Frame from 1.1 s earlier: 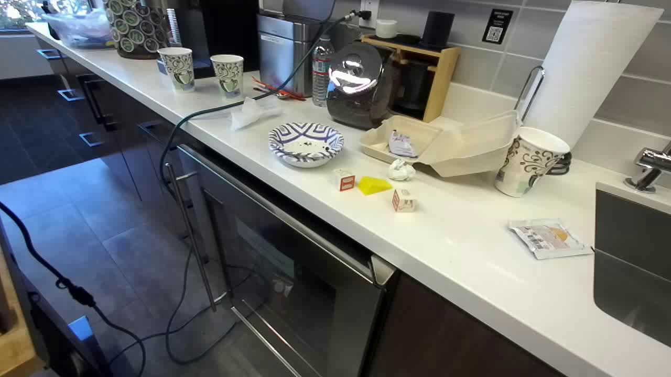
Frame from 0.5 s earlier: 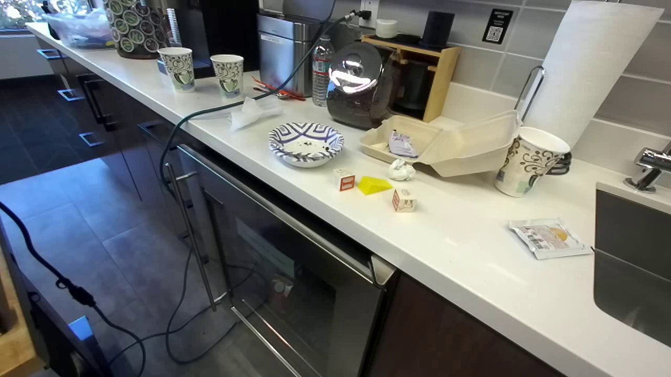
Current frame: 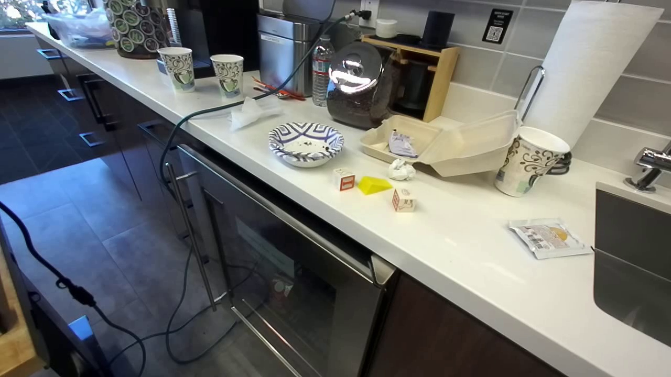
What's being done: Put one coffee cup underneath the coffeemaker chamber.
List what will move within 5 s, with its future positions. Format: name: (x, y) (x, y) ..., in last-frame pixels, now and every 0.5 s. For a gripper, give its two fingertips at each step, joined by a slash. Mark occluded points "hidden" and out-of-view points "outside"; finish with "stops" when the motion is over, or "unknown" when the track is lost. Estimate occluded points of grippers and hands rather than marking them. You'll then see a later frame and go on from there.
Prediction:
patterned paper cup: (178, 69) (178, 69) (178, 69) (178, 69) (178, 69) (178, 69) (179, 69) (168, 59) (160, 46) (162, 37) (165, 32)
black robot gripper: outside (134, 22)/(118, 17) (145, 31)/(125, 27) (151, 39)/(133, 30) (162, 51)/(147, 40) (173, 63)/(161, 50) (178, 63)/(170, 55) (169, 51)/(164, 47) (163, 40)/(159, 36) (166, 31)/(162, 28) (169, 27)/(165, 24)

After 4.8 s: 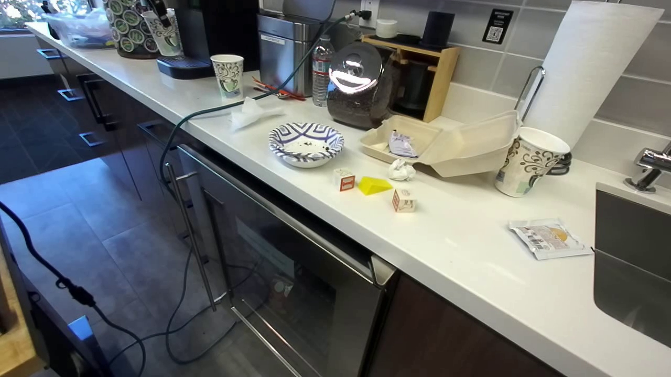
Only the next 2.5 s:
patterned paper cup: (164, 31) (167, 34) (172, 41) (173, 39) (176, 40) (180, 44)
black robot gripper: (168, 26)/(164, 23) (171, 29)/(167, 26) (175, 36)/(171, 32) stops

